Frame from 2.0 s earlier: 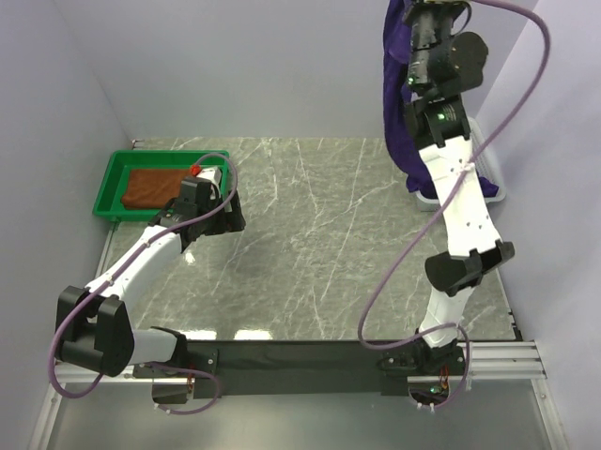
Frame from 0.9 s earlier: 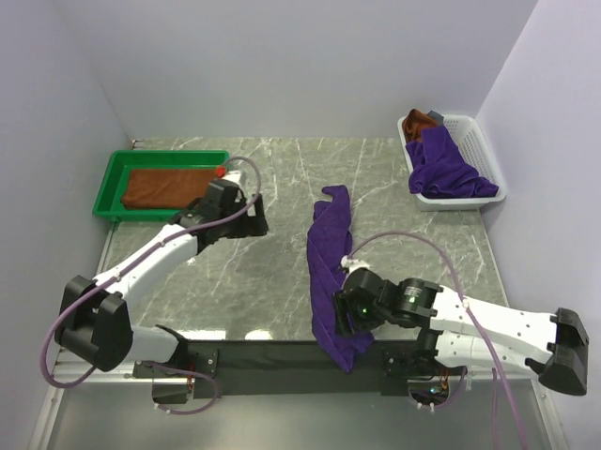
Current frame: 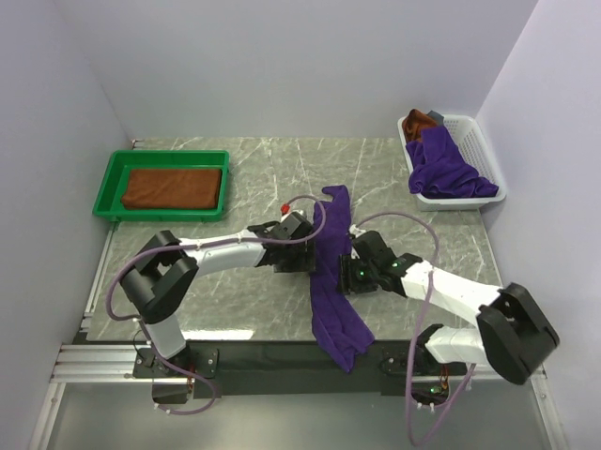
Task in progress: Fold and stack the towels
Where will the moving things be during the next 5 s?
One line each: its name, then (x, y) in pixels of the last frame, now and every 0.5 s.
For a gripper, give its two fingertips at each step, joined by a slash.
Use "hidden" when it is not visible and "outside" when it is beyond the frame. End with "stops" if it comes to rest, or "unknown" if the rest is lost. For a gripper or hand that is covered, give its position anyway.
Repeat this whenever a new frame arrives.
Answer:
purple towel: (334, 282) (334, 282) (334, 281) (345, 268) (345, 270) (346, 271) (333, 262) (328, 256) (331, 247) stops
robot's left gripper: (294, 270)/(315, 269) (288, 281)/(309, 279) (293, 290)/(315, 289) (301, 292)/(322, 291) (314, 289)/(327, 287) (323, 289)/(325, 288) (283, 263)/(283, 263) (264, 253)/(264, 253) (262, 226)/(285, 219) (279, 279)/(300, 275) (283, 281)/(299, 278)
robot's right gripper: (336, 290)/(351, 288) (331, 289)/(340, 287) (336, 287)/(336, 287) (354, 269)/(354, 269) (355, 281)/(355, 281) (355, 281)/(355, 281) (376, 268)/(376, 268) (378, 254)/(378, 254) (372, 224)/(385, 229) (376, 263)/(390, 267) (371, 276)/(381, 278)

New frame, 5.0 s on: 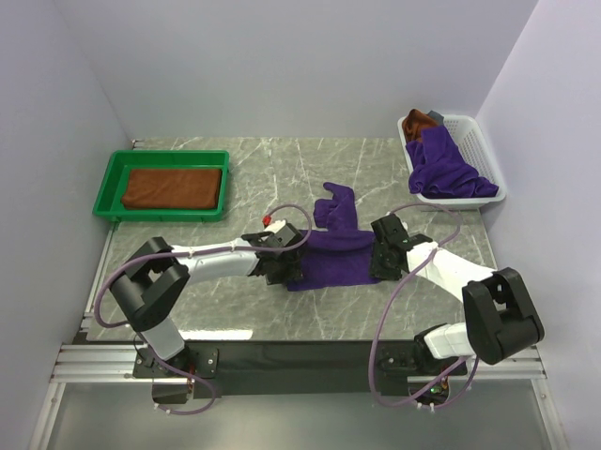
purple towel: (331, 247) (331, 247) (328, 236) (324, 170) (320, 146) (317, 176) (309, 204) (297, 225) (298, 209) (298, 230) (298, 233)
robot's left gripper: (283, 281)/(299, 278) (291, 284)/(292, 283) (274, 259)/(274, 259) (247, 100)/(247, 100) (214, 72)/(214, 72) (190, 81)/(190, 81) (239, 68)/(239, 68) (248, 132)/(248, 132) (244, 132)/(244, 132) (238, 188)/(238, 188) (235, 220)/(235, 220)
robot's right gripper: (371, 276)/(381, 278) (374, 274)/(374, 274) (376, 245)/(376, 245) (405, 123)/(405, 123) (432, 93)/(432, 93) (464, 105)/(464, 105) (398, 80)/(398, 80) (357, 127)/(357, 127) (352, 133)/(352, 133) (352, 200)/(352, 200) (354, 224)/(354, 224)

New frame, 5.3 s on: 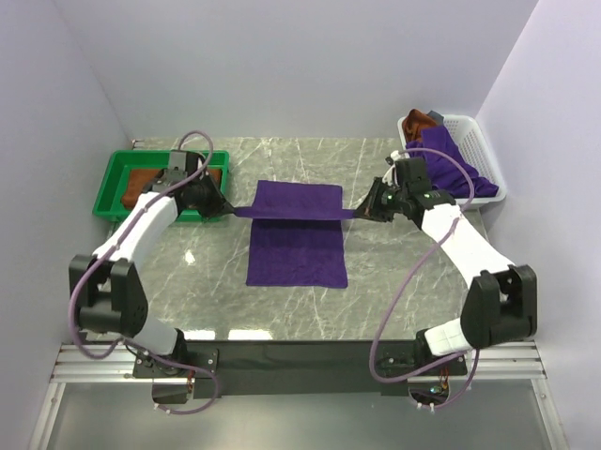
purple towel: (298, 234) (299, 241) (299, 241) (299, 242) (299, 244) (299, 245) (299, 245) (299, 247) (299, 250) stops
robot's left gripper: (234, 210)/(234, 210) (242, 269)/(242, 269) (242, 271)/(242, 271) (242, 245)/(242, 245) (243, 278)/(243, 278) (229, 286)/(250, 275) (259, 266)/(268, 263) (258, 284)/(264, 282) (249, 293)/(268, 283) (267, 199)/(275, 194) (266, 203)/(268, 202)
robot's right gripper: (354, 215)/(354, 215) (355, 273)/(355, 273) (354, 271)/(354, 271) (354, 255)/(354, 255) (354, 283)/(354, 283) (350, 284)/(362, 287) (339, 274)/(344, 275) (336, 286)/(340, 287) (349, 283)/(355, 285) (330, 198)/(336, 201) (331, 201)/(333, 203)

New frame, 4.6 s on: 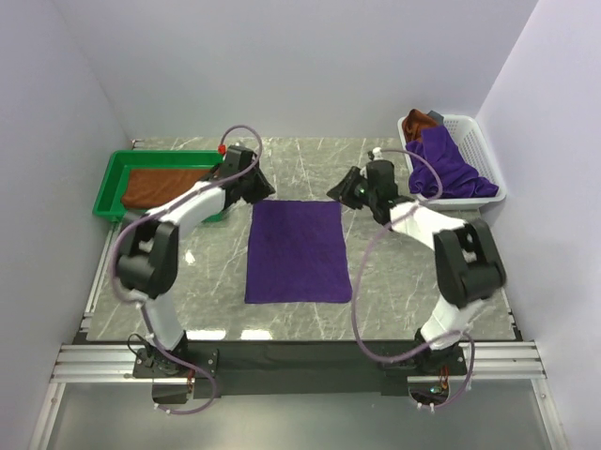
purple towel: (298, 253) (298, 251) (297, 248) (297, 248) (297, 248) (308, 265) (305, 272) stops
robot's left gripper: (269, 195)/(275, 191) (265, 203)/(266, 202) (260, 200)/(270, 192) (263, 222)/(281, 214) (256, 270)/(263, 267) (269, 290)/(278, 287) (247, 251)/(279, 246) (224, 228)/(254, 230) (224, 228)/(254, 230) (223, 227)/(253, 229) (236, 215)/(258, 217)
robot's right gripper: (328, 193)/(332, 196) (334, 200)/(336, 201) (340, 190)/(342, 192) (317, 217)/(326, 218) (334, 248)/(341, 248) (350, 261)/(355, 261) (354, 227)/(369, 224) (341, 219)/(349, 213) (339, 221)/(346, 215) (339, 224)/(345, 218) (340, 223)/(340, 223)

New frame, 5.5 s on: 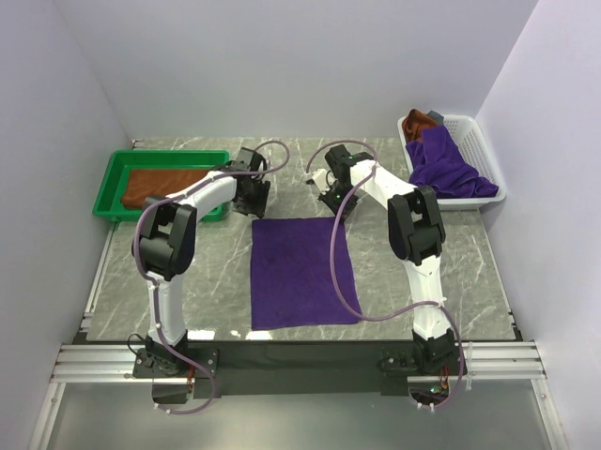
purple towel: (302, 274) (302, 274) (302, 274) (300, 272) (301, 262) (305, 237) (306, 231) (308, 237) (309, 246) (309, 252) (309, 254)
robot's left gripper: (249, 214)/(263, 217) (250, 219)/(262, 222) (250, 223)/(259, 224) (255, 222)/(255, 222) (255, 214)/(255, 214) (258, 187)/(258, 187) (258, 188)/(258, 188) (259, 199)/(259, 199) (260, 222)/(260, 222) (259, 238)/(259, 238) (259, 256)/(259, 256)
robot's right gripper: (340, 224)/(340, 224) (340, 223)/(340, 223) (340, 224)/(340, 224) (340, 223)/(340, 223) (342, 214)/(342, 214) (347, 185)/(347, 185) (351, 186)/(351, 186) (355, 199)/(355, 199) (354, 220)/(354, 220) (361, 245)/(361, 245) (361, 258)/(361, 258)

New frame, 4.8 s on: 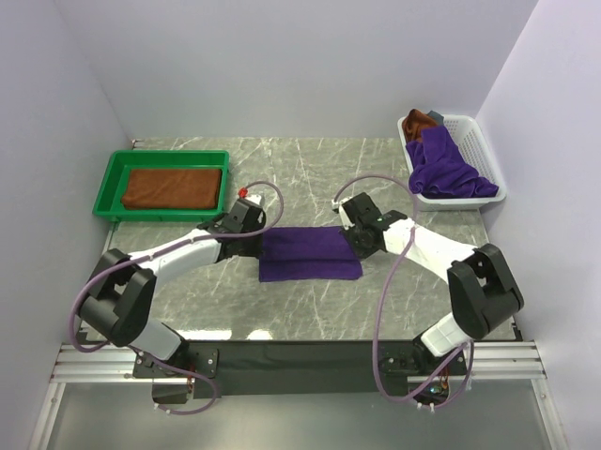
robot's left gripper: (259, 250)/(259, 250) (259, 259)/(259, 259) (260, 255)/(260, 255) (259, 261)/(259, 261) (248, 269)/(272, 269) (261, 254)/(275, 252) (269, 265)/(282, 263) (264, 277)/(275, 275) (274, 258)/(286, 254) (263, 277)/(276, 274) (252, 275)/(278, 262)
robot's right gripper: (361, 254)/(361, 254) (361, 261)/(361, 261) (362, 254)/(362, 254) (363, 257)/(363, 257) (356, 273)/(369, 264) (349, 245)/(352, 244) (346, 262)/(349, 261) (347, 265)/(350, 265) (346, 277)/(349, 277) (353, 275)/(357, 276) (352, 265)/(366, 270)

